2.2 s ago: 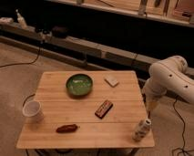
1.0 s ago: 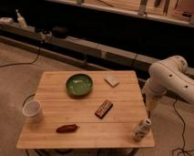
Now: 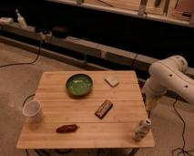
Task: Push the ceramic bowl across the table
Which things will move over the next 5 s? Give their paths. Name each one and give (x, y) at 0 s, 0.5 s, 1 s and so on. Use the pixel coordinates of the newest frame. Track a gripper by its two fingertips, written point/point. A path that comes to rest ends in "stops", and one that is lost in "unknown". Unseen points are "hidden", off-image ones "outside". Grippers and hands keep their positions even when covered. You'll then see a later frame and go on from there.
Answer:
robot's right gripper: (149, 109)/(144, 92) (139, 102)/(134, 85) (125, 94)/(120, 82) (117, 85)/(116, 84) (117, 85)/(116, 84) (114, 83)/(113, 82) (105, 82)/(105, 81) (102, 83)/(101, 82) (98, 83)/(98, 82) (94, 83)/(94, 82) (91, 83)/(91, 82)

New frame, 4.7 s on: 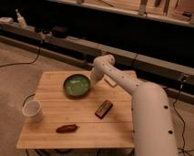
green ceramic bowl: (77, 86) (75, 86) (72, 87) (68, 87) (64, 88) (60, 90) (56, 91) (52, 93) (48, 94) (46, 95) (46, 95)
robot's right gripper: (92, 83)/(92, 82) (91, 84)/(90, 83) (87, 82)/(86, 81) (83, 84)/(82, 83) (79, 85)/(78, 84) (74, 86)/(73, 85) (71, 88)/(71, 88) (69, 88)/(68, 87) (64, 89)/(64, 88) (63, 91)/(62, 89) (66, 95)/(59, 85)

